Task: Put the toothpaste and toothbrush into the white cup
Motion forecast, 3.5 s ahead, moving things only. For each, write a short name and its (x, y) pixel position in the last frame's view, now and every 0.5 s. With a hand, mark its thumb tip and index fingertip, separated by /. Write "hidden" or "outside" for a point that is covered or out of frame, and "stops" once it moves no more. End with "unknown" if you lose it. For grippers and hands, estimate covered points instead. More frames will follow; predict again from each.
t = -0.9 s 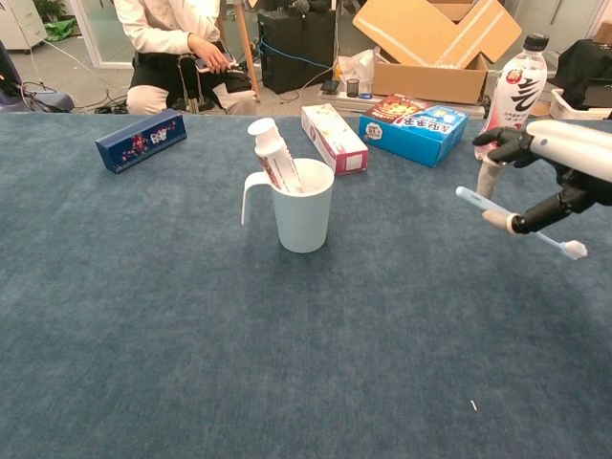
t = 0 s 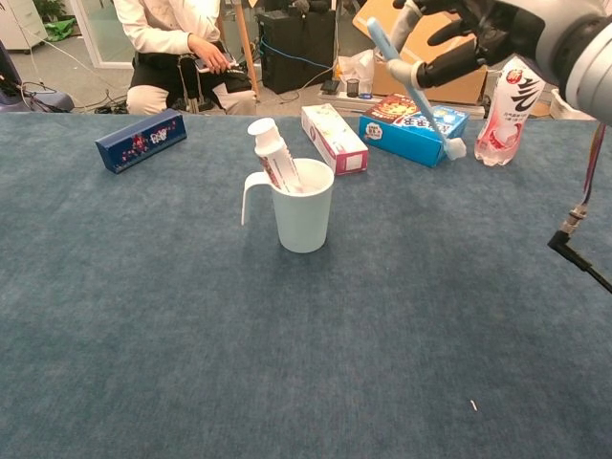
light blue toothbrush: (414, 87) (367, 69) (324, 77) (294, 89) (278, 104) (281, 123) (297, 150) (311, 170)
right robot hand: (389, 65)/(393, 49) (342, 42)/(348, 28) (300, 52)/(308, 36) (270, 64)/(277, 52) (254, 81)/(262, 68) (260, 100)/(267, 88) (285, 116)/(290, 95) (310, 118)/(311, 84)

